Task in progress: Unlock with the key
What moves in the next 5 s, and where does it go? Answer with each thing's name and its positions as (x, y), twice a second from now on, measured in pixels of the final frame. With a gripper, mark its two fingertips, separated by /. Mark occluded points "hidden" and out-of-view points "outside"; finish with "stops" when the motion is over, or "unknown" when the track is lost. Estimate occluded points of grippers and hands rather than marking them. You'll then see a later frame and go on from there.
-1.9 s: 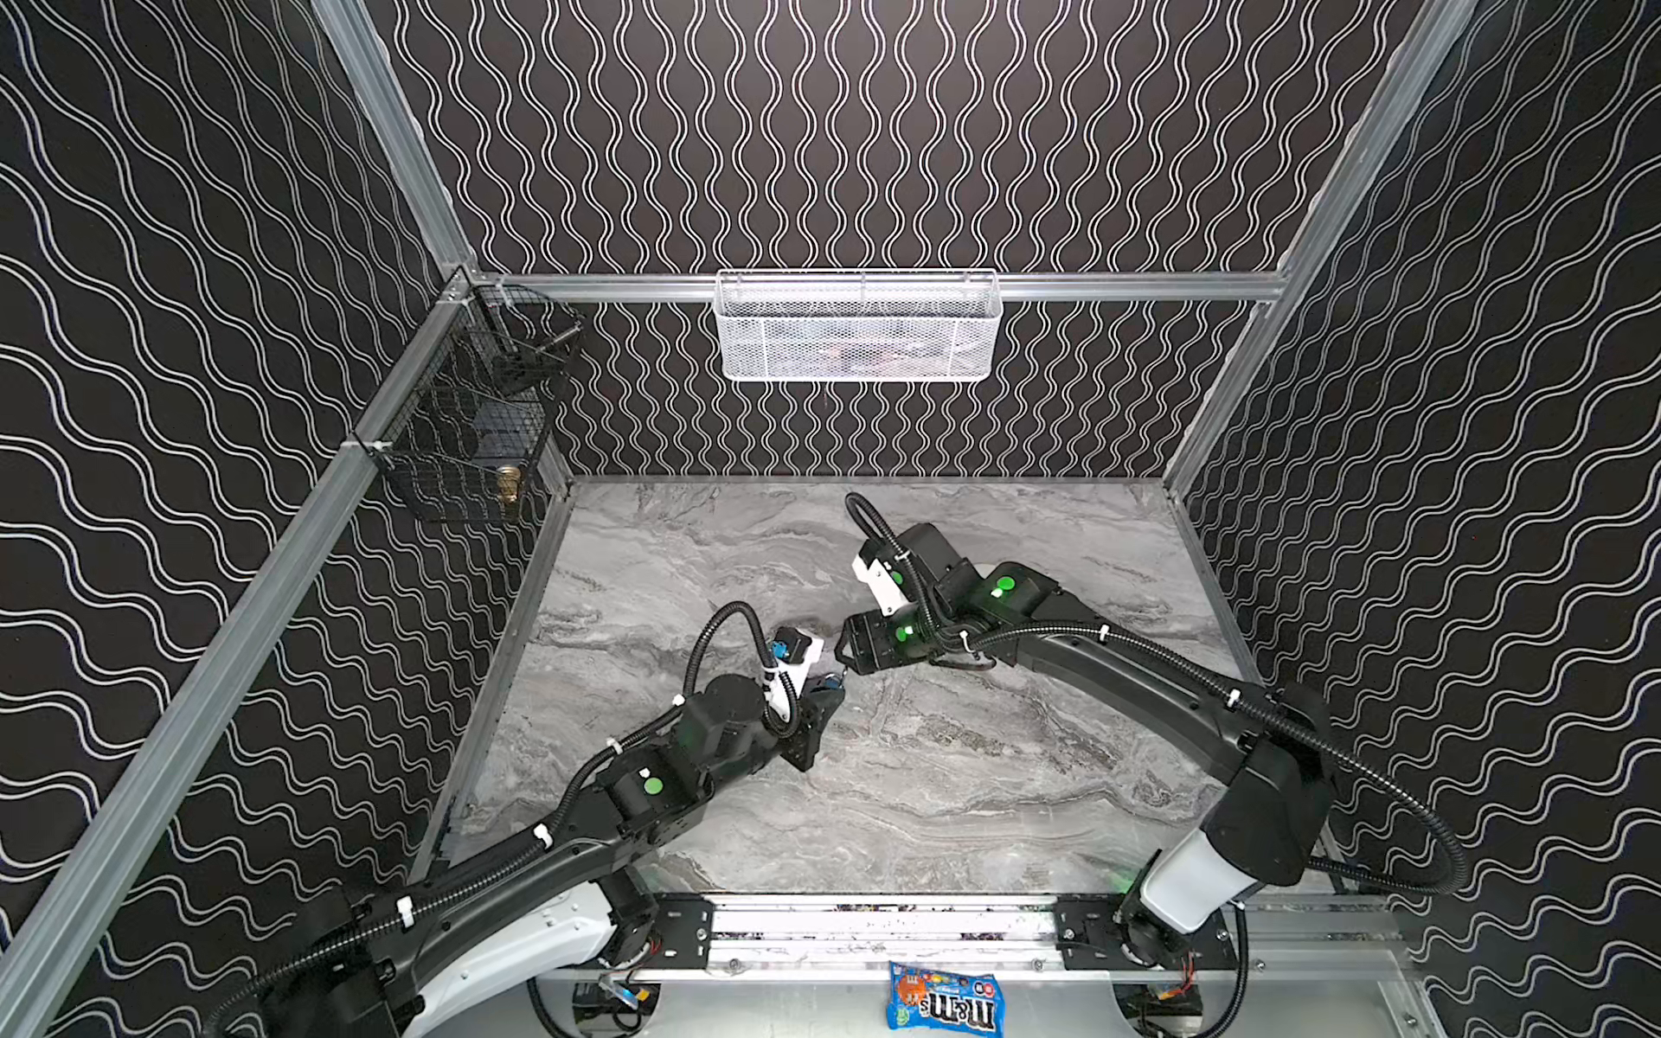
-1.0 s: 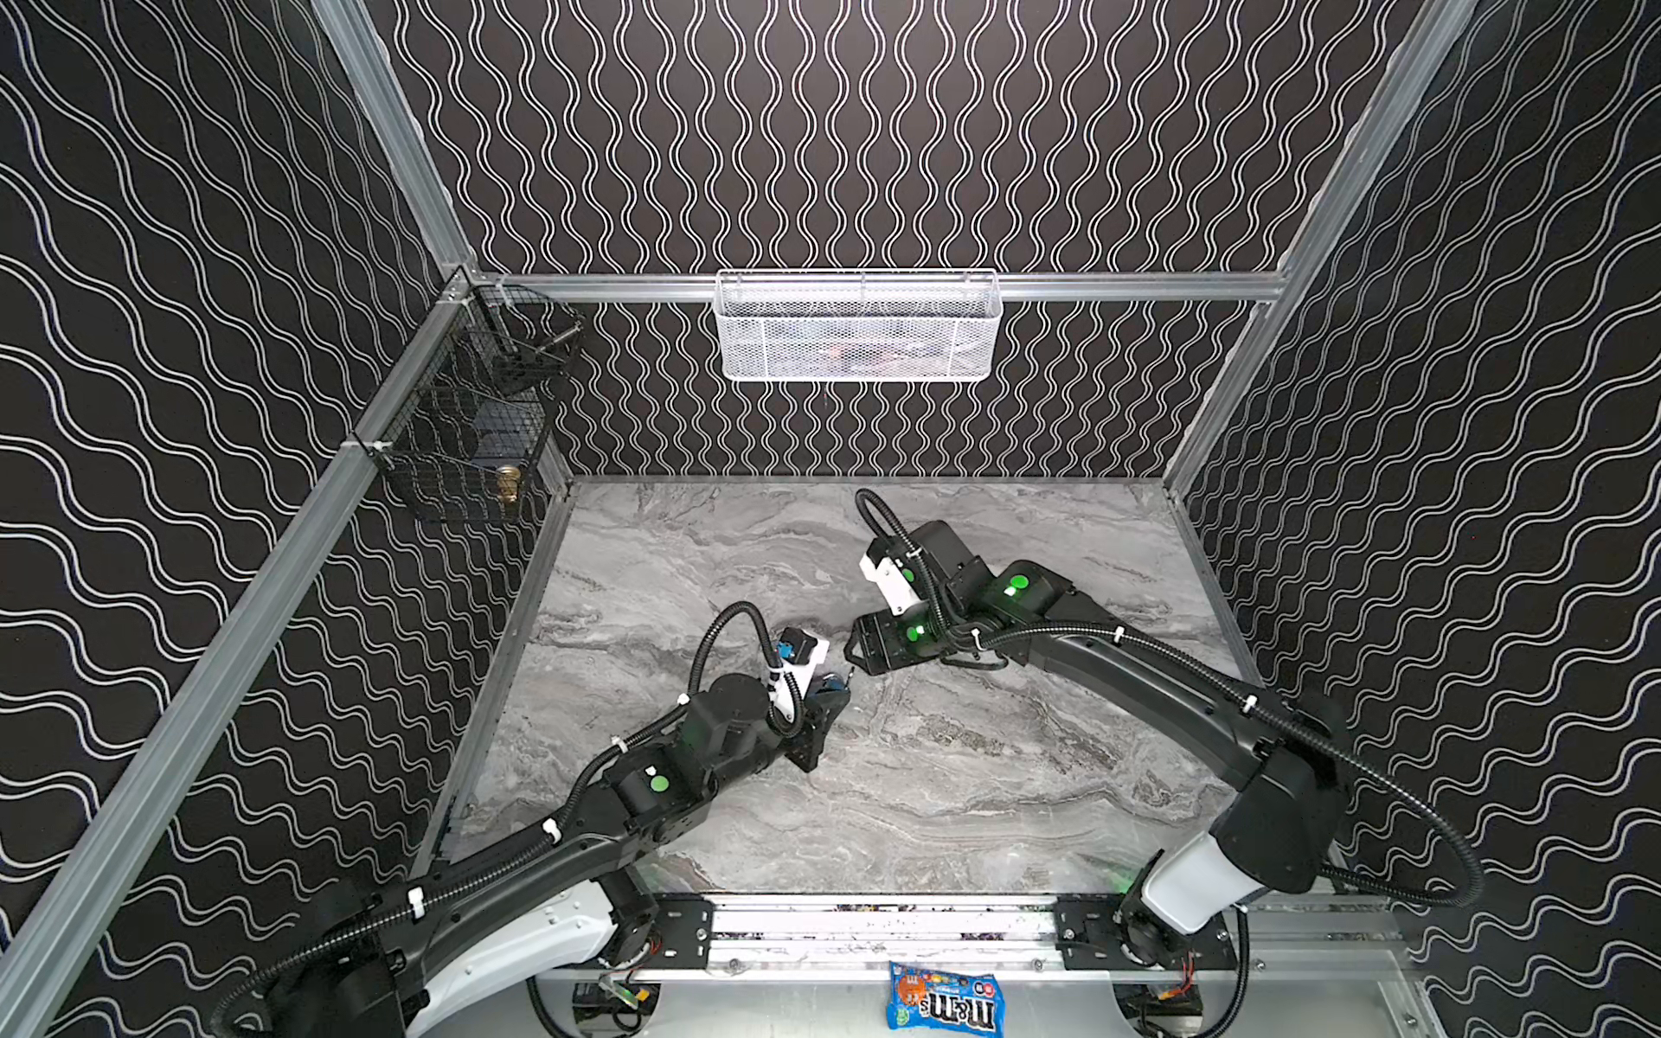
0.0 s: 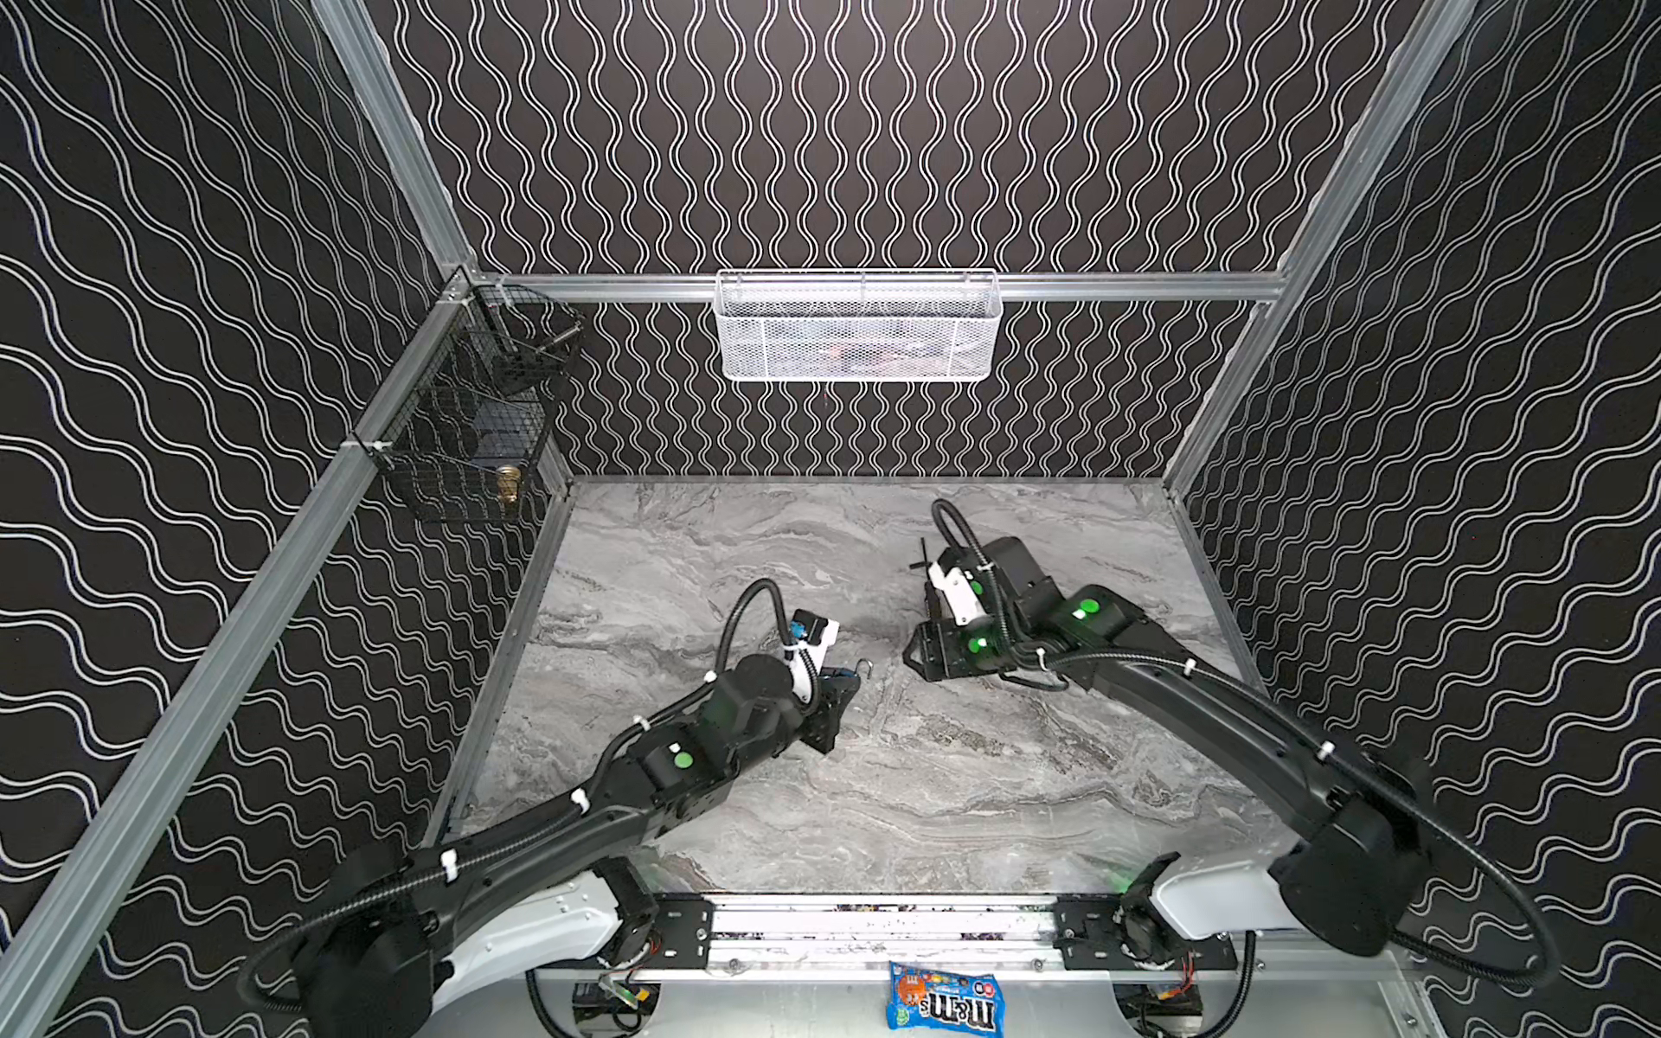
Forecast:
left gripper: (851, 670)/(856, 682) (899, 721)/(895, 739) (916, 744)/(908, 759) (916, 747)/(908, 763) (919, 748)/(910, 765) (928, 751)/(916, 772) (937, 754)/(922, 779) (926, 752)/(910, 779) stops
right gripper: (903, 654)/(919, 675) (971, 662)/(986, 684) (992, 674)/(1008, 695) (994, 677)/(1010, 698) (993, 678)/(1009, 699) stops

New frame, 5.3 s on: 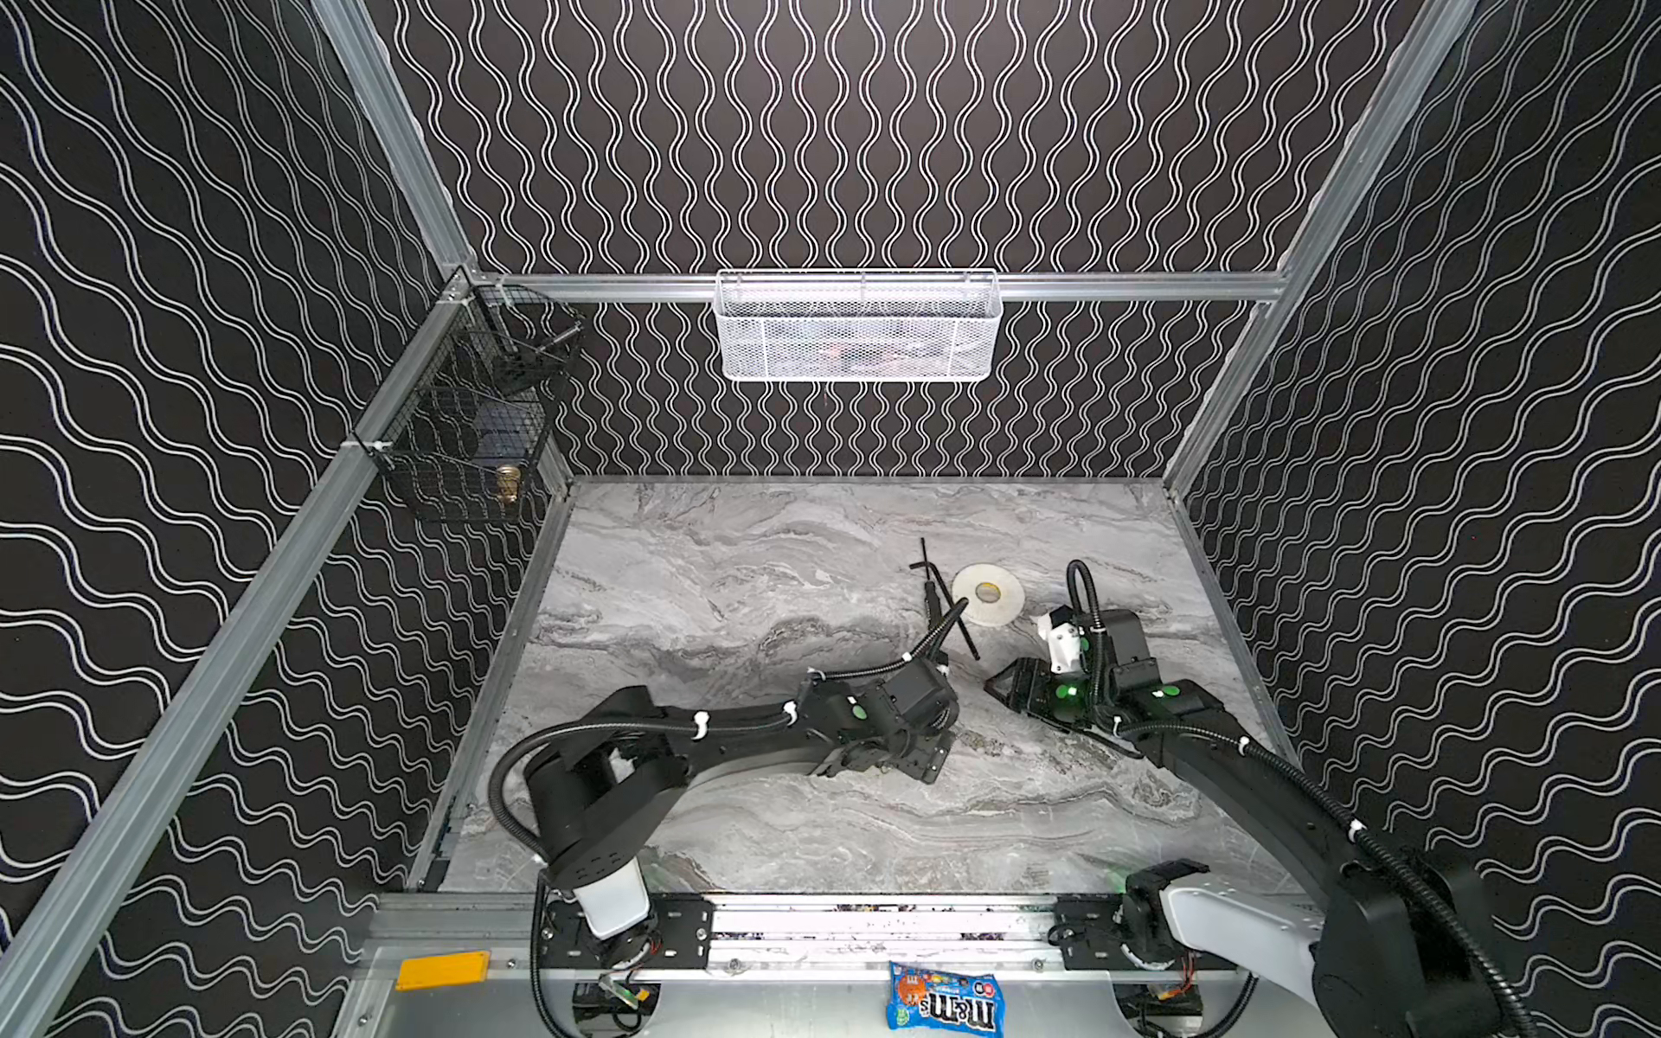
left gripper: (937, 742)/(924, 773) (858, 677)/(853, 721) (739, 638)/(751, 683) (665, 617)/(687, 659) (647, 615)/(672, 654) (648, 618)/(674, 656) (649, 620)/(675, 657) (650, 621)/(678, 660) (653, 625)/(682, 661) stops
right gripper: (984, 682)/(1002, 703) (905, 689)/(924, 713) (796, 713)/(809, 742) (727, 730)/(739, 762) (707, 745)/(722, 778) (728, 746)/(745, 783) (735, 745)/(752, 784) (730, 748)/(746, 784) (734, 750)/(750, 784) (737, 750)/(750, 777) (762, 741)/(770, 760)

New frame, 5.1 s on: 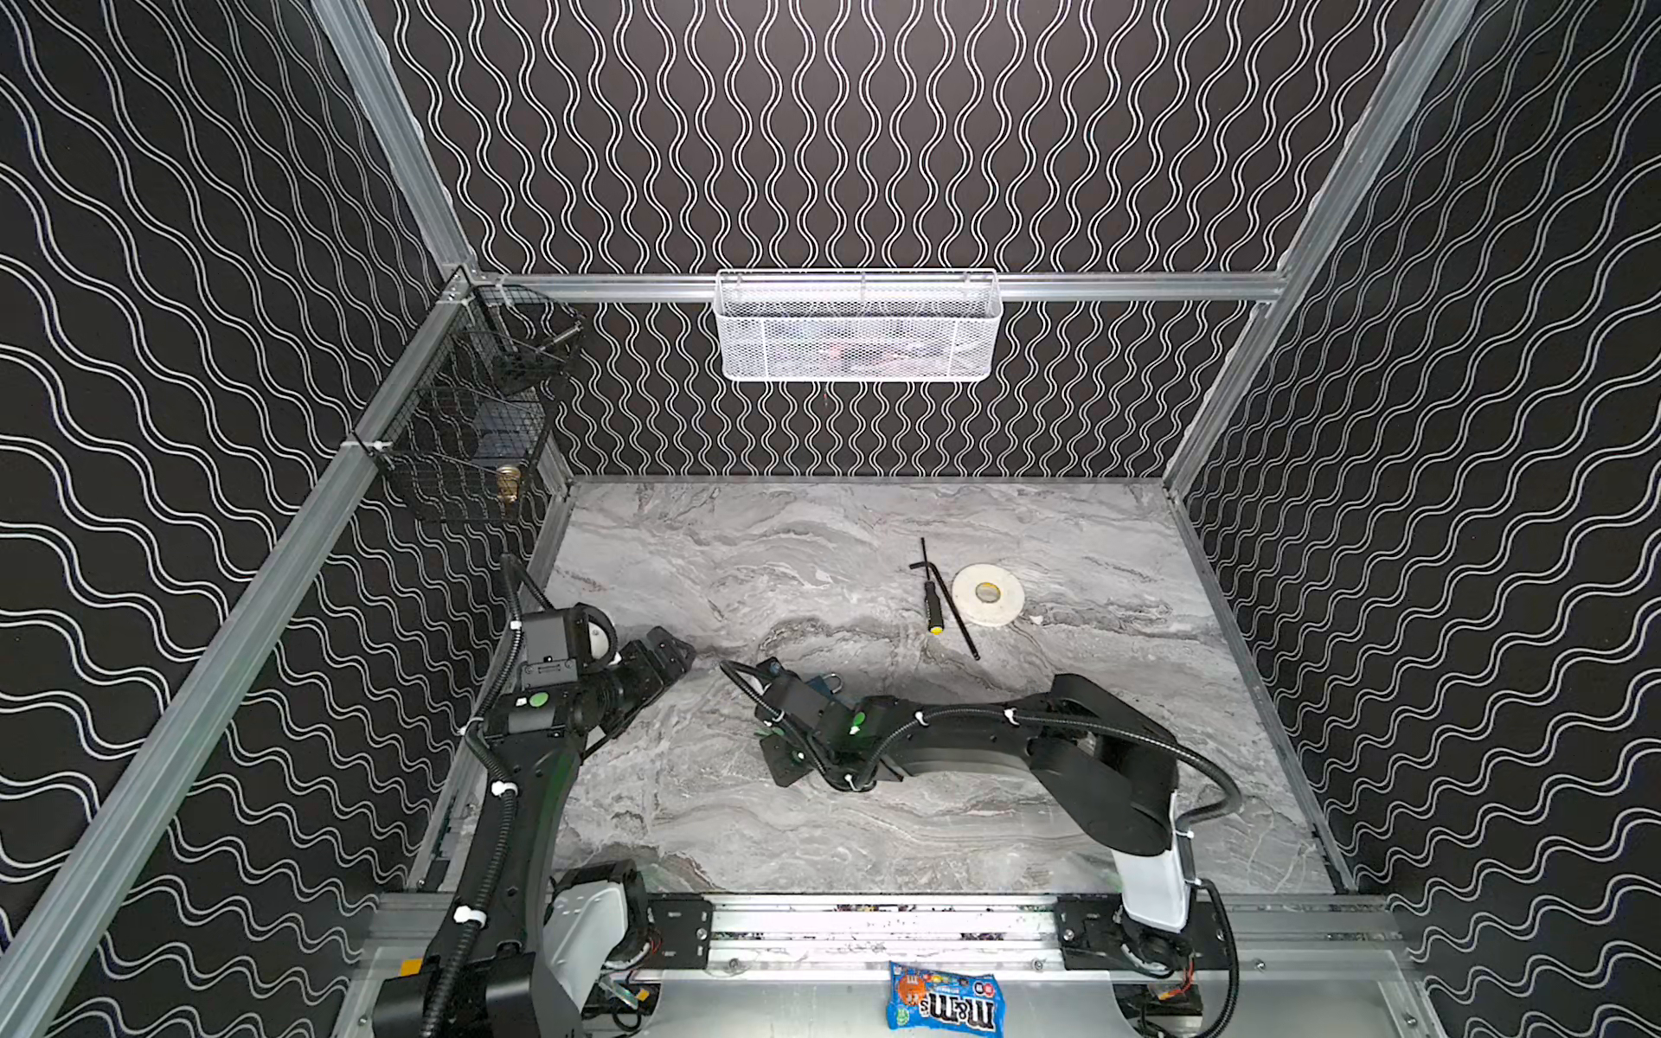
small silver key: hidden hidden hidden (776, 631) (768, 633) (771, 641) (776, 641) (780, 639) (790, 632) (804, 622) (818, 612)
left gripper: (664, 625)/(693, 659) (693, 620)/(732, 644) (737, 610)/(786, 628) (785, 608)/(780, 658) (794, 597)/(776, 659) (786, 599)/(771, 649) (781, 615)/(779, 631) (779, 619)/(777, 629) (790, 609)/(786, 622) (809, 594)/(802, 616) (828, 579)/(818, 610)
right gripper: (766, 740)/(773, 758) (802, 706)/(807, 719) (807, 662)/(810, 670) (783, 640)/(786, 648) (771, 641)/(773, 649) (776, 649)/(776, 657) (781, 649)/(781, 657) (783, 647)/(783, 655) (791, 640)/(791, 648) (803, 630)/(803, 638) (815, 620)/(815, 628)

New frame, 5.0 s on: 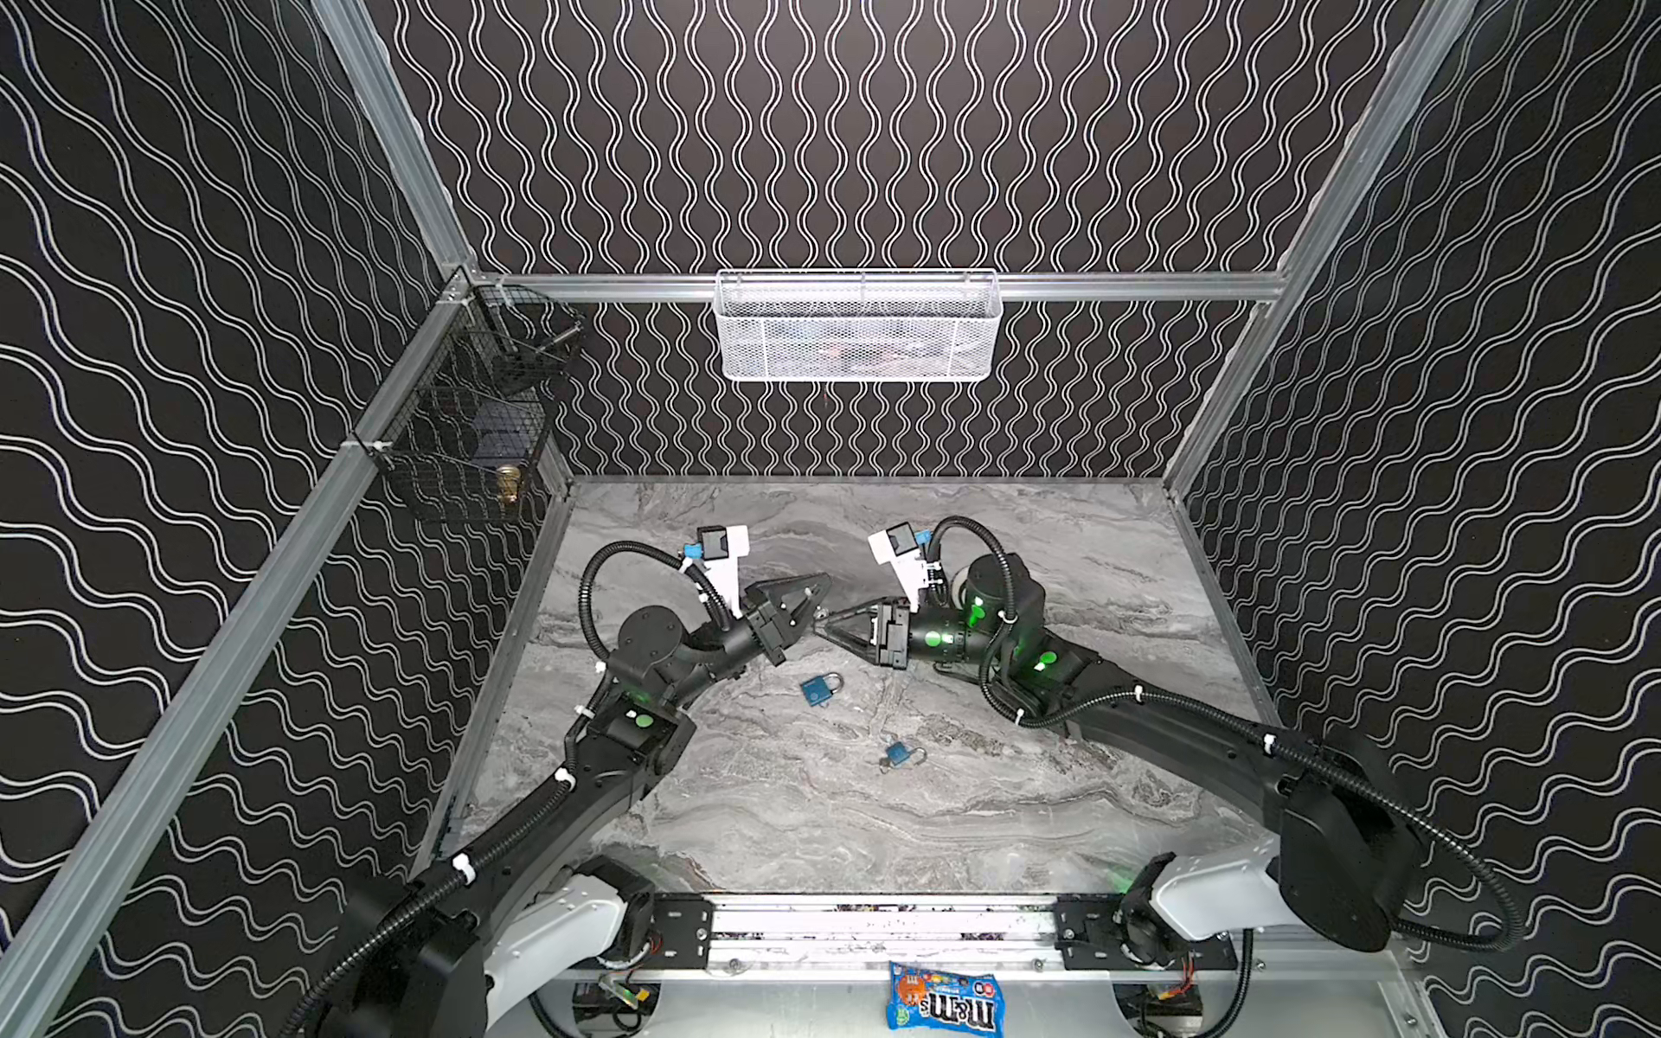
small silver key: (818, 612) (823, 610) (851, 599) (901, 638) (914, 670) (919, 659) stops
left gripper: (828, 579)/(818, 610) (836, 576)/(823, 607) (846, 571)/(841, 589) (838, 605)/(828, 631) (838, 623)/(836, 657) (851, 636)/(846, 672) (854, 664)/(849, 701) (841, 671)/(845, 705) (828, 678)/(842, 710) stops
right gripper: (815, 620)/(815, 628) (820, 618)/(820, 625) (849, 610)/(849, 618) (903, 651)/(903, 659) (916, 682)/(916, 690) (921, 672)/(921, 680) stops

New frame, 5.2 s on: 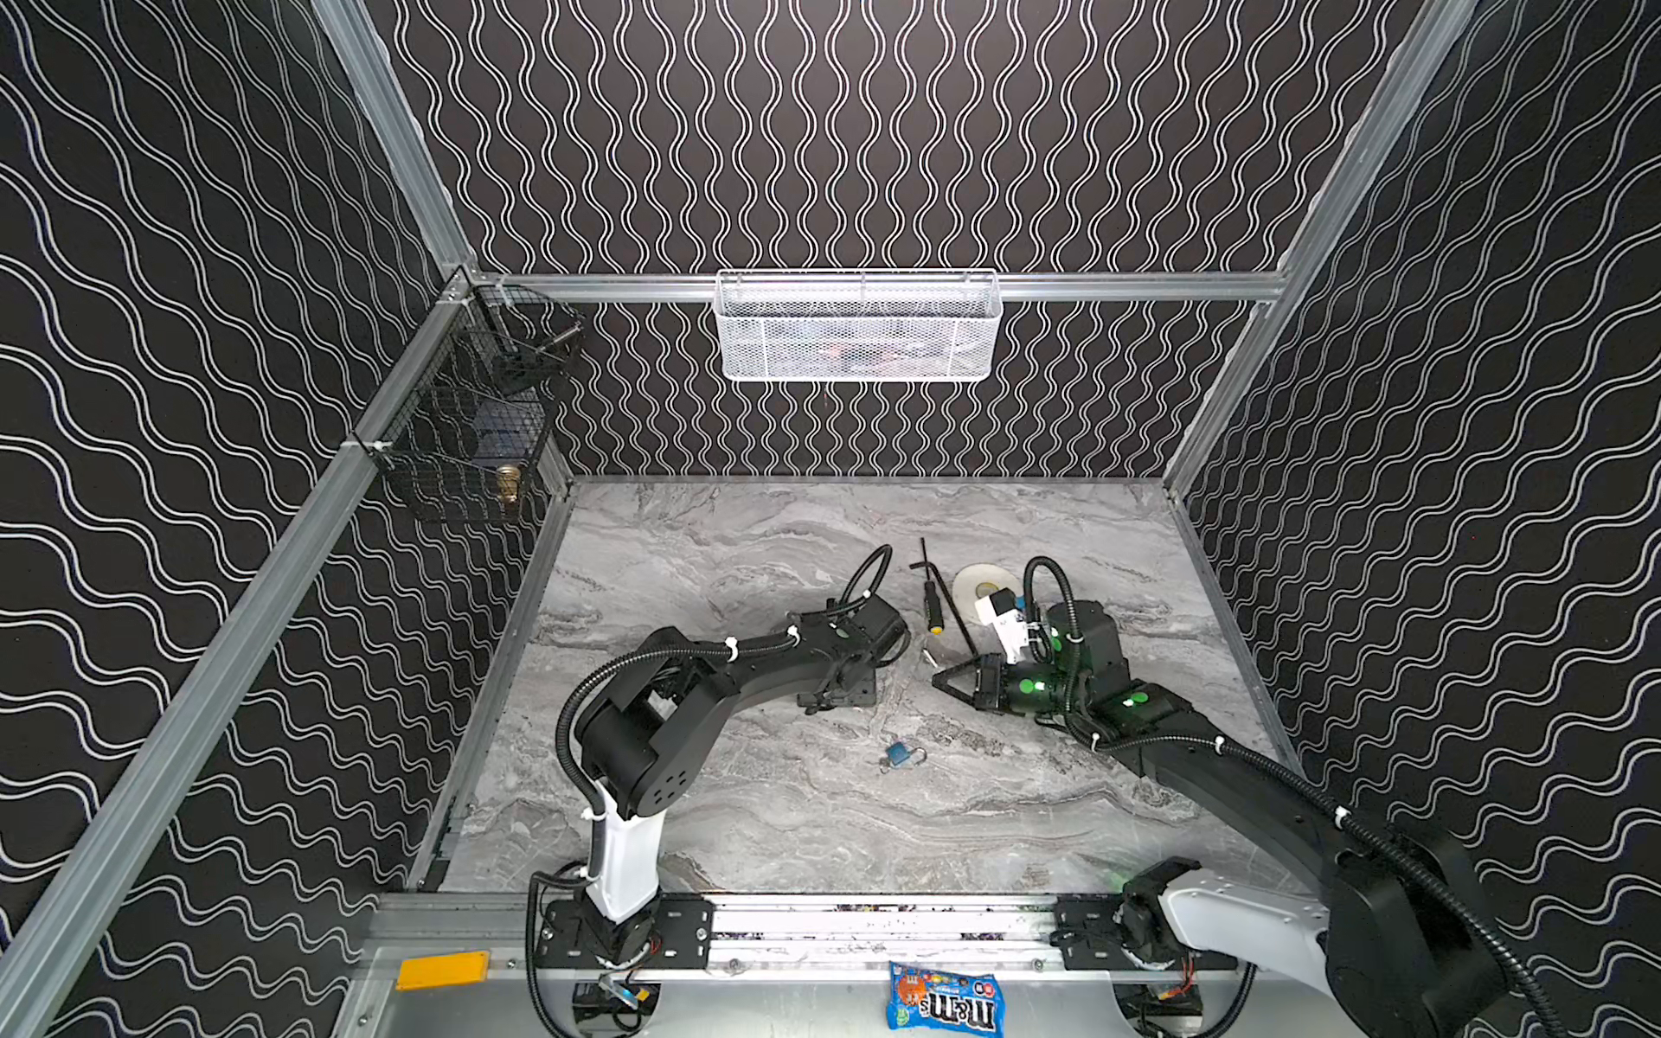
small silver key: (927, 662) (927, 662) (927, 662) (927, 662) (927, 662) (921, 663) (893, 672) (865, 680) (843, 683) (829, 678) (815, 672)
left gripper: (823, 677)/(833, 703) (819, 681)/(829, 703) (818, 681)/(828, 701) (818, 680)/(828, 698) (818, 680)/(828, 698) (818, 677)/(828, 695) (820, 662)/(829, 680) (822, 647)/(830, 665) stops
right gripper: (932, 675)/(932, 682) (932, 676)/(932, 684) (932, 677)/(932, 685) (932, 677)/(932, 685) (932, 677)/(932, 685) (926, 679)/(926, 687) (897, 687)/(897, 695) (868, 696)/(868, 703) (846, 697)/(846, 705) (832, 689)/(832, 696) (818, 680)/(818, 688)

